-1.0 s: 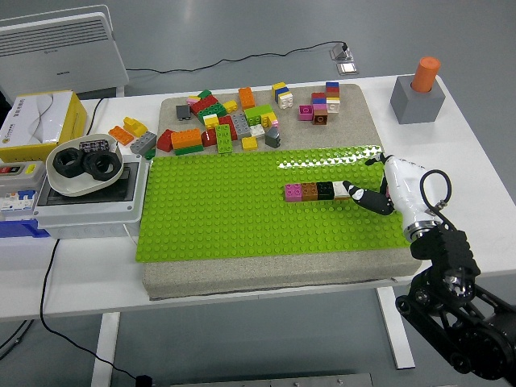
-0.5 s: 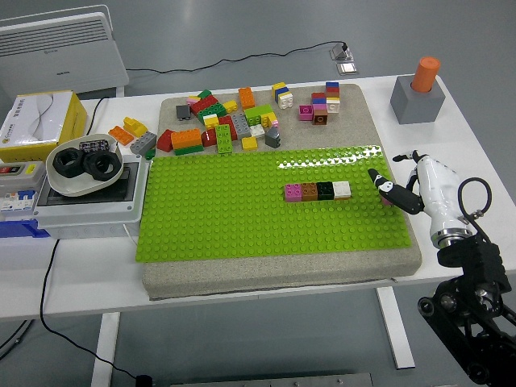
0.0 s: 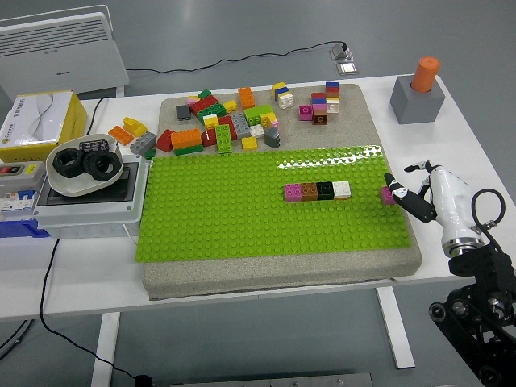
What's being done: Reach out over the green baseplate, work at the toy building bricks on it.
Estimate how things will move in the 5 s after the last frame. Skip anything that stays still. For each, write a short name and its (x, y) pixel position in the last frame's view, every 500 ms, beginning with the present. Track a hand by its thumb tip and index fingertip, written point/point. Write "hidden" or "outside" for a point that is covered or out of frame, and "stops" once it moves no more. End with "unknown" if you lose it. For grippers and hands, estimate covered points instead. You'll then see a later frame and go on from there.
white and black robot hand: (387, 176)/(405, 169) (342, 187)/(360, 177) (327, 190)/(345, 177) (325, 190)/(345, 177) (324, 196)/(342, 182) (325, 200)/(342, 185) (326, 192)/(343, 178) (334, 177)/(350, 160) (369, 187)/(380, 155) (363, 185)/(366, 131) (342, 179)/(342, 130)

